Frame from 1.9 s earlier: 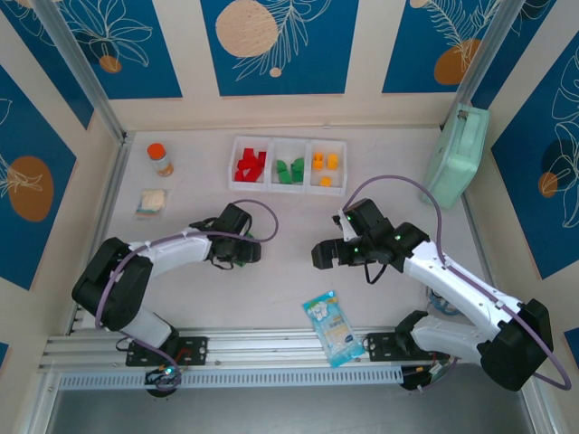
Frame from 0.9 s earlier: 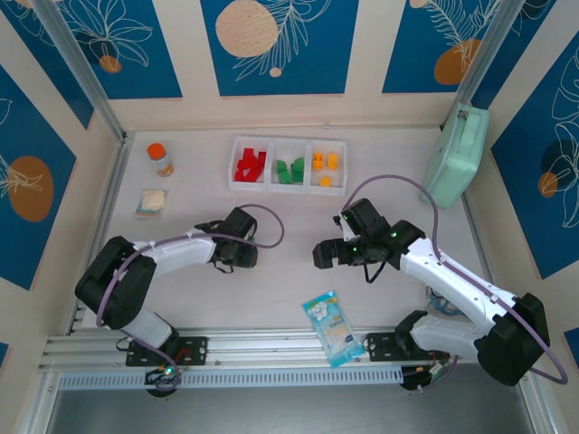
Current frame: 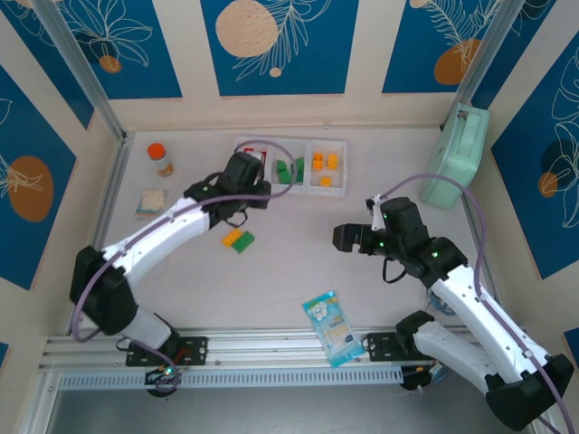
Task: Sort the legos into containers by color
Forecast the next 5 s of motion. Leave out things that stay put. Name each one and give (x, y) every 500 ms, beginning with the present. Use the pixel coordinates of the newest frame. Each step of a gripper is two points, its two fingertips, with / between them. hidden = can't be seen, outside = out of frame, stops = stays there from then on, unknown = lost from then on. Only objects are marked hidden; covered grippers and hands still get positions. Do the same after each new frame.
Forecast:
long green lego brick: (242, 241) (242, 241) (242, 241) (242, 241) (242, 241) (244, 245) (246, 246) (258, 234) (273, 203) (282, 177) (286, 169)
robot's left gripper: (254, 189)/(263, 189) (278, 160)/(287, 160) (284, 154)/(298, 153) (254, 172)/(281, 174) (233, 228)/(258, 233) (244, 243)/(260, 245) (245, 243)/(256, 244) (248, 243)/(256, 244) (277, 191)/(285, 192) (279, 169)/(286, 169) (280, 154)/(290, 154)
robot's right gripper: (339, 233)/(369, 234) (341, 243)/(370, 244) (342, 250)/(371, 251) (345, 251)/(373, 251) (341, 254)/(369, 254) (338, 262)/(365, 262) (341, 261)/(369, 263) (341, 259)/(370, 261) (341, 255)/(370, 257) (346, 259)/(376, 261) (349, 258)/(378, 261)

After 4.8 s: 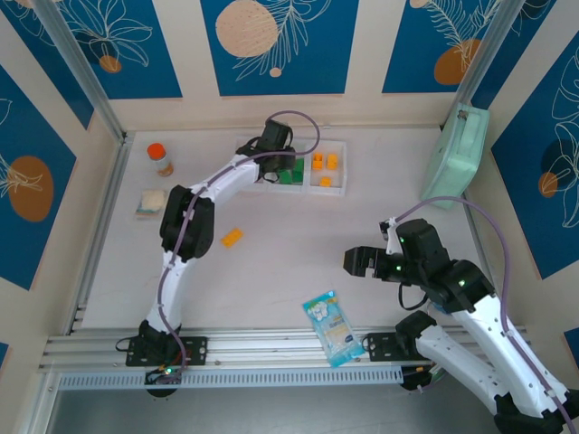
long yellow lego brick: (232, 237) (232, 237) (232, 237) (232, 237) (232, 237) (235, 231) (239, 223) (248, 213) (277, 194) (305, 175) (328, 160)
robot's left gripper: (280, 157)/(288, 157) (276, 154)/(294, 155) (240, 153)/(272, 158) (213, 225)/(243, 235) (220, 236)/(242, 244) (228, 241)/(243, 245) (233, 241)/(241, 243) (242, 217)/(249, 217) (284, 161)/(290, 161) (315, 159)/(321, 159) (326, 166)/(334, 166)
robot's right gripper: (347, 258)/(377, 261) (349, 259)/(379, 262) (341, 250)/(372, 252) (325, 239)/(355, 242) (323, 242)/(353, 243) (324, 243)/(355, 243) (324, 244)/(355, 244) (327, 243)/(358, 243) (342, 245)/(374, 245) (352, 257)/(382, 259) (351, 260)/(381, 262)

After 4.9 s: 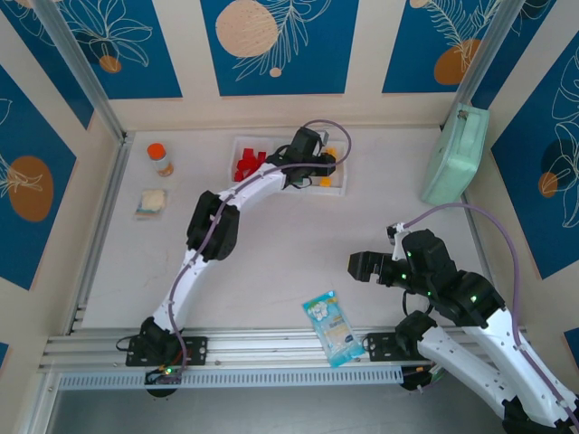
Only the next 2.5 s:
robot's left gripper: (327, 165)/(333, 165) (318, 162)/(344, 163) (293, 136)/(323, 143) (197, 199)/(232, 206) (150, 221)/(185, 218) (167, 213)/(198, 214)
robot's right gripper: (352, 260)/(382, 261) (351, 261)/(380, 262) (352, 258)/(382, 260) (334, 233)/(364, 229) (359, 224)/(390, 220) (365, 203)/(394, 200)

